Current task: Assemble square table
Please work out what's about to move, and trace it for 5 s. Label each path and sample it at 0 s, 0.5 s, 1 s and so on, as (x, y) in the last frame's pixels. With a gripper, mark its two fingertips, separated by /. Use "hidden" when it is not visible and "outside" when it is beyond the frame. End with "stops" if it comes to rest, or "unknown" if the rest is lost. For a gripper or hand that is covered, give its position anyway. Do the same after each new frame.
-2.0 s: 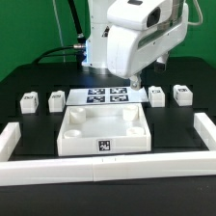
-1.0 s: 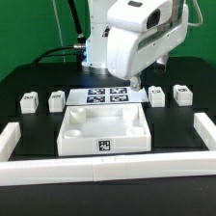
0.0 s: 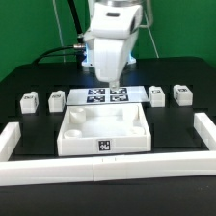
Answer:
white square tabletop: (104, 129) (104, 129) (104, 129) (104, 129) (103, 129) (101, 129) (107, 131) (158, 138) (166, 138) stops
gripper: (117, 86)/(123, 70) (106, 90)/(107, 73) (98, 107)/(100, 92) (106, 119)/(108, 102) (106, 114)/(107, 107) (106, 111)/(107, 109) (110, 112)/(110, 110) (148, 120)/(148, 119) (157, 120)/(157, 118) (158, 126)/(155, 113) (158, 129)/(154, 111)

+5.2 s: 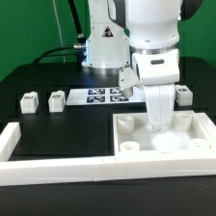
white table leg: (183, 95) (183, 95) (183, 95) (183, 95) (183, 95) (183, 95) (183, 95) (183, 95) (183, 95) (185, 94) (185, 77)
gripper: (158, 129)/(154, 111) (157, 112)/(162, 96) (175, 87)/(195, 77) (178, 85)/(205, 79) (176, 89)/(205, 84) (175, 91)/(204, 88) (177, 91)/(204, 89) (176, 93)/(202, 91) (176, 94)/(196, 92) (181, 93)/(192, 92) (180, 80)/(192, 79)

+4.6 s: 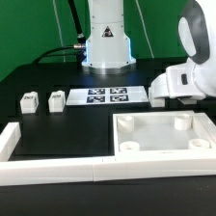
white table leg: (185, 94) (185, 72) (186, 58) (181, 43) (186, 53) (207, 70) (207, 74) (202, 97) (201, 113) (204, 118) (203, 123)
gripper: (181, 93)/(192, 92) (180, 73)/(192, 72) (180, 59)/(193, 58) (173, 45)/(188, 42) (177, 50)/(192, 47) (197, 68)/(214, 64) (197, 71)/(214, 67) (190, 104)/(209, 100) (192, 111)/(209, 108) (195, 115)/(212, 112) (194, 121)/(211, 117)

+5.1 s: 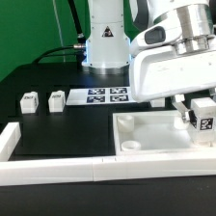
gripper: (193, 121)/(210, 118) (191, 122)/(212, 117) (183, 123)/outside (180, 122)/outside (177, 120)/(214, 112) (182, 119)/outside (192, 116)/(211, 112) (193, 113)/(212, 115) (195, 114)/(209, 119) (194, 113)/(212, 121) (188, 114)/outside

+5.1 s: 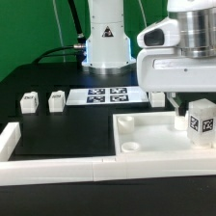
gripper: (186, 115)/outside (183, 120)/outside (193, 117)/(213, 115) (192, 114)/(208, 119) (197, 113)/(206, 119) (190, 115)/outside (182, 121)/outside (191, 120)/(211, 120) (191, 117)/(204, 122) (197, 116)/(208, 124) (194, 116)/outside

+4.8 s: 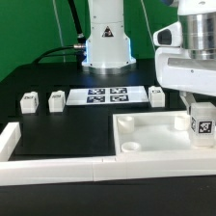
gripper: (198, 115)/outside (183, 120)/outside (192, 121)/outside (192, 120)/(211, 122) (193, 119)/(202, 125) (193, 118)/outside (186, 123)/outside (184, 125)/outside (191, 124)/(210, 123) (191, 123)/(207, 127) (196, 121)/(207, 129)

